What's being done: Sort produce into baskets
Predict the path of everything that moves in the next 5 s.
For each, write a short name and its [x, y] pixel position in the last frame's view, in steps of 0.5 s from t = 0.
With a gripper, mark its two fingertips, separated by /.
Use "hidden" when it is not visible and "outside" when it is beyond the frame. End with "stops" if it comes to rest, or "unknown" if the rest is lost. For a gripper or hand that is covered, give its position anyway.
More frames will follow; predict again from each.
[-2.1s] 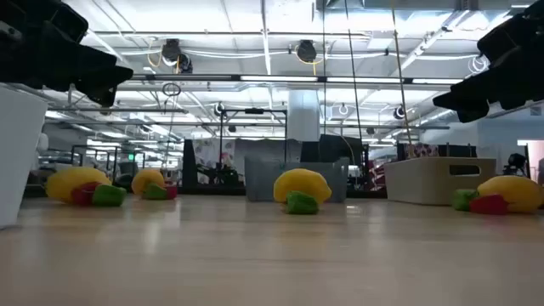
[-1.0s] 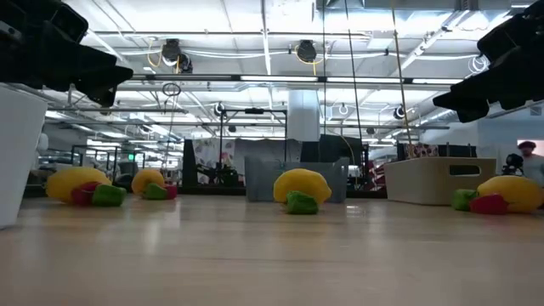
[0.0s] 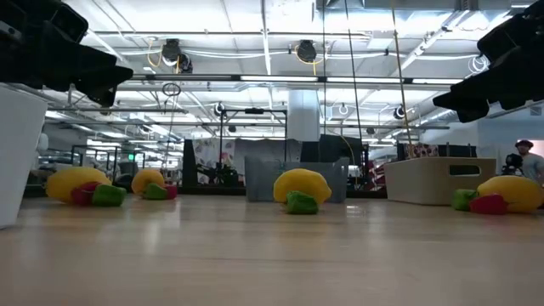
yellow lemon: [302, 187] [302, 187] [302, 187] [302, 187] [302, 187] [302, 187] [302, 187] [302, 187] [302, 188] [307, 182] [310, 172]
robot's left gripper: [128, 73]/[110, 60] [128, 73]/[110, 60] [129, 73]/[111, 61] [132, 55]/[115, 38] [150, 67]/[141, 54] [180, 54]/[175, 45] [199, 83]/[199, 78] [207, 96]/[206, 92] stops
robot's right gripper: [450, 92]/[434, 103] [450, 92]/[434, 103] [445, 64]/[429, 80] [443, 46]/[429, 68] [420, 44]/[408, 64] [346, 41]/[340, 54] [306, 118]/[302, 123] [301, 163]/[296, 166] [296, 172]/[292, 174] [299, 200]/[296, 198] [285, 165]/[283, 166]

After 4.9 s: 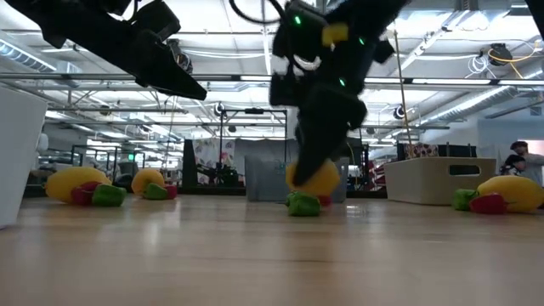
yellow lemon: [312, 177] [300, 155] [291, 142] [291, 167] [291, 183] [294, 183] stops
yellow lemon: [511, 194] [511, 194] [511, 194] [511, 194] [511, 194] [511, 194] [509, 194] [502, 194] [490, 188] [467, 162] [432, 137]
green pepper: [465, 200] [465, 200] [465, 200] [465, 200] [465, 200] [465, 200] [465, 200] [463, 200] [455, 200] [451, 200] [447, 200]
robot's left gripper: [206, 97]/[205, 94] [204, 101]/[202, 98] [197, 109]/[197, 110] [197, 109]/[197, 110] [197, 108]/[197, 109] [200, 105]/[200, 105] [204, 97]/[206, 95] stops
robot's right gripper: [295, 183]/[293, 183] [270, 136]/[270, 134] [275, 142]/[280, 142] [280, 138]/[285, 139] [353, 125]/[355, 131] [442, 133]/[439, 139] [516, 173]/[514, 172] [510, 191]/[505, 190] [501, 206]/[493, 202] [499, 206]/[493, 202] [429, 137]/[428, 140]

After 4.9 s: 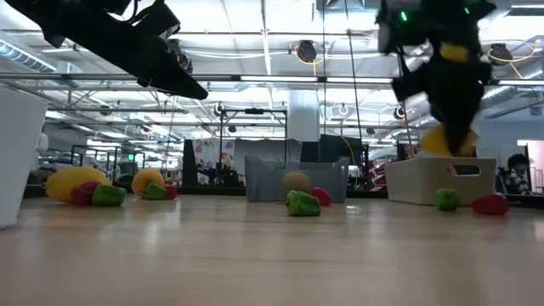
yellow lemon: [449, 141] [364, 119] [296, 109] [292, 146] [288, 184] stops
robot's left gripper: [205, 97]/[206, 95] [203, 99]/[205, 97] [199, 106]/[201, 104] [199, 108]/[202, 105] [198, 109]/[200, 107] [169, 117]/[177, 120] [116, 115]/[137, 122] [109, 116]/[131, 123] stops
robot's right gripper: [454, 154]/[452, 156] [322, 88]/[325, 90] [290, 127]/[296, 124] [283, 142]/[293, 141] [261, 114]/[273, 117] [221, 98]/[236, 105] [161, 118]/[183, 126] [143, 142]/[168, 150] [136, 156]/[162, 163] [135, 157]/[161, 163] [131, 168]/[158, 173]

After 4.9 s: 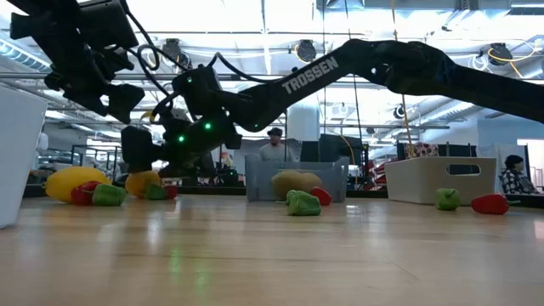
orange: [144, 183] [144, 182] [145, 181] [147, 172] [196, 151] [257, 136] [269, 150] [269, 170] [269, 183] stops
green pepper: [155, 192] [162, 192] [168, 192] stops
robot's left gripper: [110, 116]/[132, 123] [110, 116]/[132, 124] [110, 116]/[131, 124] [110, 117]/[131, 125] [111, 118]/[131, 126] [111, 119]/[131, 126] [111, 120]/[132, 128] [111, 120]/[132, 128] [113, 121]/[134, 128] [182, 110]/[192, 100] [200, 80]/[199, 61]
robot's right gripper: [130, 167]/[157, 173] [134, 178]/[160, 181] [137, 183]/[161, 184] [138, 176]/[158, 176] [193, 152]/[209, 150] [267, 130]/[276, 128] [274, 147]/[285, 141] [271, 149]/[283, 144] [296, 136]/[304, 132] [319, 63]/[322, 76] [525, 71]/[526, 80]

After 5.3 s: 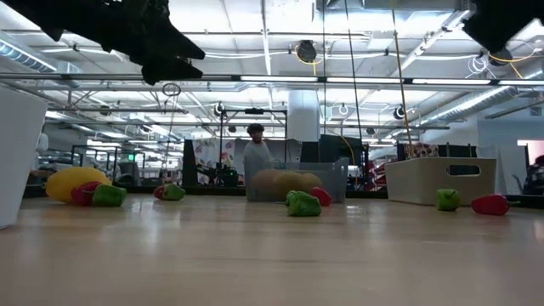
yellow lemon: [289, 185] [289, 185] [289, 185] [289, 185] [289, 185] [289, 185] [289, 185] [289, 185] [289, 185] [283, 185] [277, 185]
orange: hidden hidden hidden hidden hidden hidden [326, 103] [312, 120] [317, 146] [321, 173] [323, 183]
robot's left gripper: [203, 74]/[203, 55] [203, 80]/[204, 61] [202, 82]/[204, 65] [201, 85]/[203, 68] [201, 85]/[203, 69] [203, 91]/[205, 75] [199, 98]/[201, 85] [179, 119]/[186, 116] [177, 121]/[184, 118] [177, 122]/[184, 118] [158, 142]/[162, 131]
robot's right gripper: outside outside outside outside outside outside [337, 99]/[343, 112] [296, 121]/[307, 125] [305, 152]/[316, 152] [306, 154]/[319, 154] [327, 126]/[332, 133]

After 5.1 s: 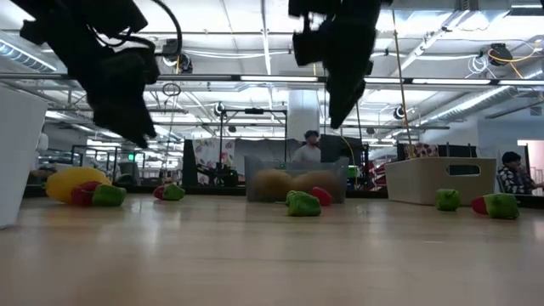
yellow lemon: [77, 185] [77, 185] [77, 185] [77, 185] [91, 179] [158, 149] [225, 119] [279, 122] [305, 142] [306, 158] [296, 176]
red pepper: [87, 194] [87, 194] [87, 194] [92, 194] [112, 193] stops
robot's left gripper: [145, 147]/[152, 136] [97, 140]/[106, 132] [76, 163]/[76, 164] [78, 179]/[72, 186] [79, 186]/[71, 194] [91, 170]/[84, 175] [225, 112]/[229, 109] [280, 131]/[287, 126] [312, 142]/[322, 139] [302, 158]/[314, 157] [289, 153]/[300, 154]
robot's right gripper: [333, 119]/[334, 129] [286, 100]/[283, 111] [279, 98]/[274, 111] [277, 99]/[272, 111] [276, 98]/[272, 111] [293, 110]/[287, 121] [349, 116]/[342, 124] [353, 127]/[351, 120] [364, 116]/[369, 116] [372, 103]/[378, 107] [370, 104]/[376, 108]

